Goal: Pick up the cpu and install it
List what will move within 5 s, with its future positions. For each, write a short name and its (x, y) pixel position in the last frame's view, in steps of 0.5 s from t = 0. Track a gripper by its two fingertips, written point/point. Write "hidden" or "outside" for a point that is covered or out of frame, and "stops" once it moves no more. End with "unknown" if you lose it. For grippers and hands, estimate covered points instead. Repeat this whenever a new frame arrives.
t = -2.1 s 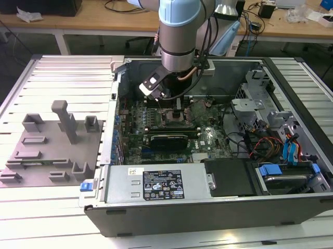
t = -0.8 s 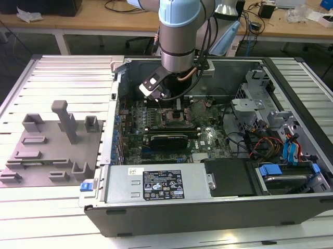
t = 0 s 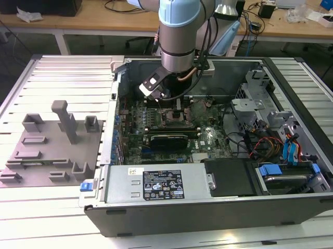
gripper: (176, 117)/(176, 117) (176, 113)/(176, 113) (177, 107)/(177, 107) (177, 106)/(177, 106) (175, 106)/(175, 106) (175, 106)/(175, 106) (174, 106)/(174, 106) (173, 106)/(173, 106) (172, 106)/(172, 106) (172, 106)/(172, 106) (177, 106)/(177, 106)

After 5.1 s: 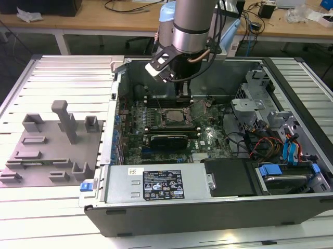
gripper: (178, 106)/(178, 106) (180, 105)/(180, 105) (181, 102)/(181, 102) (181, 100)/(181, 100) (183, 100)/(183, 100) (194, 100)/(194, 99) (202, 100)/(202, 99) (210, 100)/(210, 99) (212, 102)/(212, 102) (213, 105)/(213, 105) (212, 108)/(212, 108)

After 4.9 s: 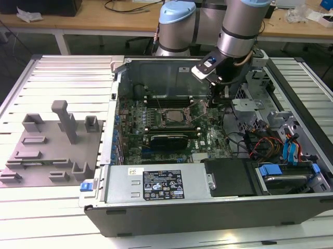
hinged metal CPU socket cover: (197, 110) (197, 110) (197, 110) (197, 110) (197, 110) (197, 110) (197, 110) (195, 109) (187, 111) (175, 116) (175, 116)
gripper: (212, 107)/(212, 107) (211, 110)/(211, 110) (209, 110)/(209, 110) (209, 110)/(209, 110) (209, 110)/(209, 110) (209, 110)/(209, 110) (207, 110)/(207, 110) (205, 109)/(205, 109) (202, 109)/(202, 109) (189, 109)/(189, 109) (188, 109)/(187, 109)

